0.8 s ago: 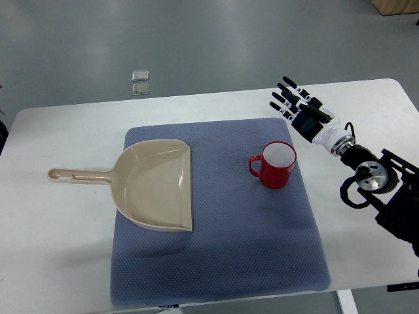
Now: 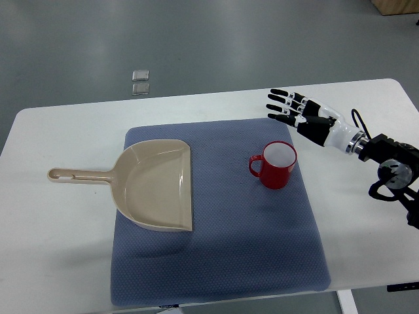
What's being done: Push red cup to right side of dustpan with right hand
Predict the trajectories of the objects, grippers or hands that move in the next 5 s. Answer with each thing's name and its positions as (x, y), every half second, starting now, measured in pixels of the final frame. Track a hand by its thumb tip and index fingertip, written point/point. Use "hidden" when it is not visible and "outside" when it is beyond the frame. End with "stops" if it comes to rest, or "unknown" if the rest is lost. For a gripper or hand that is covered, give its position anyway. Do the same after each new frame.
red cup: (275, 165) (275, 165) (275, 165) (275, 165) (275, 165) (272, 166) (268, 167) (268, 164) (269, 168) (263, 170) (236, 176)
right robot hand: (268, 116)/(271, 91) (276, 132)/(276, 102) (284, 148)/(280, 113) (290, 163)/(283, 123) (284, 170)/(278, 131) (275, 176)/(270, 137) (266, 179)/(262, 140) (262, 176)/(258, 137) (258, 178)/(254, 139) (250, 182)/(247, 144) (222, 188)/(221, 149)

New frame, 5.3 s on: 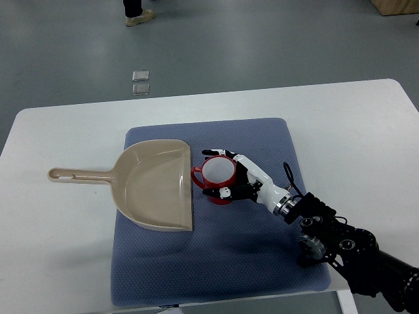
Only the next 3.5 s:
right robot hand: (203, 192)/(202, 152) (202, 194)/(200, 154) (199, 194)/(197, 154) (198, 191)/(196, 151) (195, 188)/(193, 147) (195, 177)/(193, 137) (227, 151)/(221, 115) (279, 118)/(266, 89)

